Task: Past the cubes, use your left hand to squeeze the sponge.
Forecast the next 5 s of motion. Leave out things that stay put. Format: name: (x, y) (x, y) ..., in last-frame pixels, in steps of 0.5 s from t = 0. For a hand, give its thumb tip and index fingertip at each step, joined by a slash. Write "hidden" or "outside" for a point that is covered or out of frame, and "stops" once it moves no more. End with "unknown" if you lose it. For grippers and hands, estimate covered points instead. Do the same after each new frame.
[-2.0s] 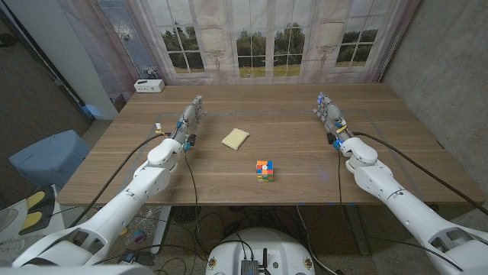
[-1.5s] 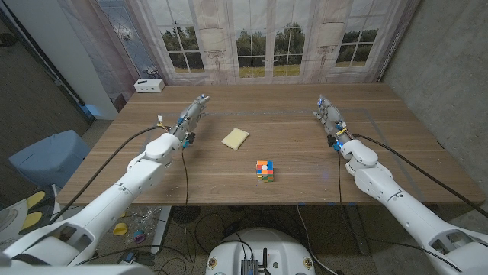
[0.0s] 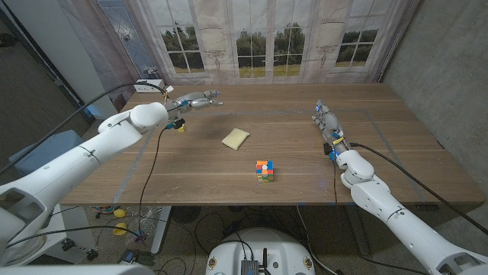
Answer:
left robot hand: (219, 105)/(223, 103) (226, 109)/(225, 97) (226, 117)/(230, 101) (222, 122)/(230, 105) (217, 128)/(234, 105) (218, 131)/(238, 109) (221, 135)/(242, 114) (224, 140)/(243, 119) (225, 145)/(243, 124) (227, 148)/(245, 128) (229, 150)/(248, 131)

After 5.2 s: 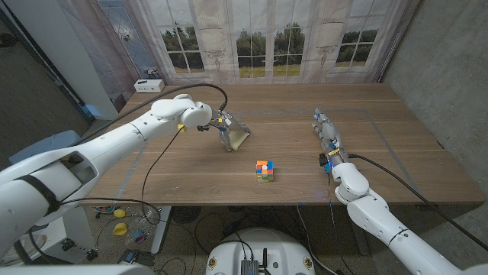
pale yellow sponge: (236, 138) (235, 138) (235, 138) (228, 131) (221, 124) (213, 118) (204, 114) (196, 113) (190, 114) (185, 117) (183, 119)
left robot hand: (230, 150)/(249, 133) (231, 150)/(250, 134) (233, 149)/(249, 136) (229, 141)/(241, 130) (224, 134)/(234, 123) (217, 127)/(226, 117) (209, 122)/(217, 113) (202, 122)/(210, 112) (196, 123)/(203, 112) (192, 125)/(198, 114) (189, 128)/(195, 116)
right robot hand: (313, 125)/(316, 110) (312, 125)/(316, 109) (312, 126)/(316, 110) (312, 125)/(315, 109) (311, 123)/(315, 108) (309, 121)/(313, 106) (307, 117)/(310, 102) (304, 113)/(307, 97) (301, 110)/(303, 94) (299, 108)/(301, 92) (298, 108)/(299, 92)

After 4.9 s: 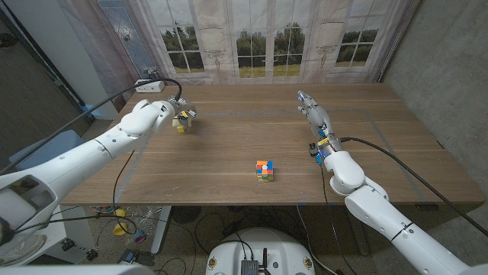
pale yellow sponge: (183, 118) (183, 122) (184, 125) (184, 125) (184, 129) (184, 133) (184, 137) (183, 141) hidden hidden hidden
left robot hand: (189, 127)/(195, 115) (189, 131)/(196, 119) (187, 135)/(197, 125) (186, 134)/(197, 125) (187, 137)/(196, 128) (188, 140)/(196, 131) (188, 143)/(195, 133) (188, 146)/(194, 135) (185, 142)/(190, 131) (184, 125)/(188, 113) (187, 111)/(188, 100)

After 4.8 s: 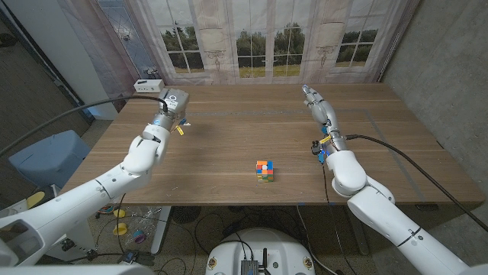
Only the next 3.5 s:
left robot hand: (185, 117)/(188, 105) (188, 102)/(189, 93) (194, 96)/(190, 87) (197, 90)/(189, 83) stops

